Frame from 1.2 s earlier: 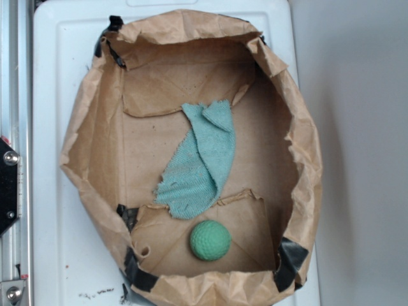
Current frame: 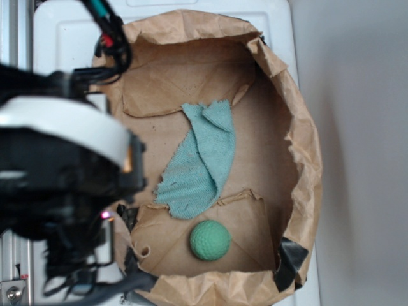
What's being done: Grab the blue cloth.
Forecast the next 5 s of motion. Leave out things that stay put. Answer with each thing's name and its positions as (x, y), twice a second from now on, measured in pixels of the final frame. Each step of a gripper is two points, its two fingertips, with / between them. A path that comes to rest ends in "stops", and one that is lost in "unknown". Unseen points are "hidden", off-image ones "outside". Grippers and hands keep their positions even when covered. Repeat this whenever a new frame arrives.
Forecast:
blue cloth: (200, 161) (200, 161) (200, 161) (200, 161) (200, 161) (200, 161) (200, 161) (200, 161) (196, 167) (190, 169) (183, 163)
black robot gripper: (97, 112)/(104, 215) (115, 113)/(137, 205) (133, 114)/(169, 195) (140, 115)/(182, 191) (140, 115)/(182, 191) (159, 123)/(199, 195) (178, 135)/(209, 199) (193, 158)/(207, 184) (195, 165)/(201, 177) (193, 161)/(198, 171) (190, 150)/(195, 161)

